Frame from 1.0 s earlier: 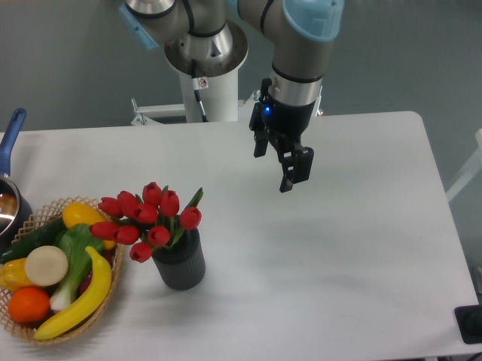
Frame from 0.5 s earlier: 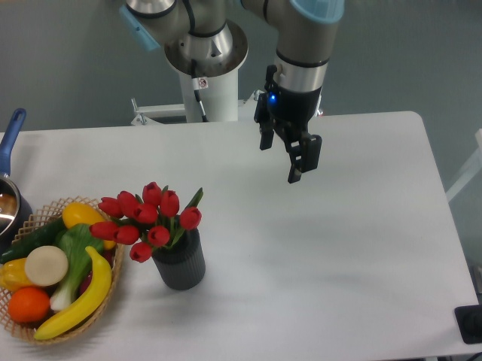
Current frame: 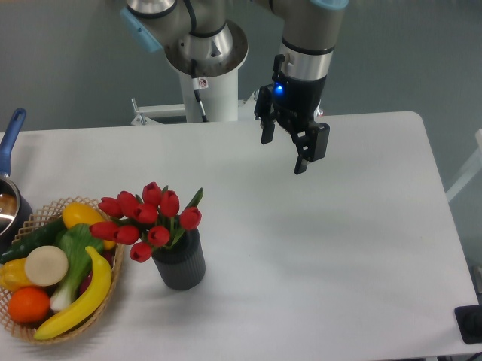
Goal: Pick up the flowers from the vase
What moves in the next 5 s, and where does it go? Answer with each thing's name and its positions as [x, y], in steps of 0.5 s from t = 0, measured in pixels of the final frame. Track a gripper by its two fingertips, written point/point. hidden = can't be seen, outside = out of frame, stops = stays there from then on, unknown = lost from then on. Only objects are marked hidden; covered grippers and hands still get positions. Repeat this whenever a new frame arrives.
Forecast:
gripper: [297, 169]/[267, 141] [297, 177]/[257, 153] [269, 179]/[229, 154] [238, 203]/[201, 176] [218, 215]/[182, 186] [199, 231]/[164, 200] [188, 247]/[154, 215] [185, 248]/[151, 215] [181, 244]/[150, 210] [173, 240]/[153, 218] [170, 237]/[155, 222]

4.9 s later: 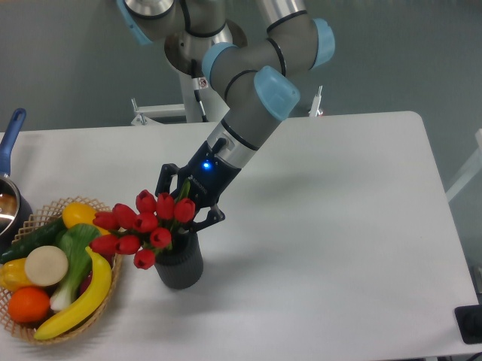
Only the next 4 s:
red tulip bouquet: [148, 229] [148, 220] [144, 212] [136, 214] [123, 209] [110, 195] [100, 188] [147, 201] [178, 200]
gripper: [170, 238]/[155, 222] [171, 229]/[156, 213] [172, 218]/[154, 200] [164, 208]/[145, 189] [159, 200]/[143, 184] [144, 183]/[127, 166] [134, 170]/[116, 151] [145, 164]/[125, 145] [215, 167]/[194, 150]

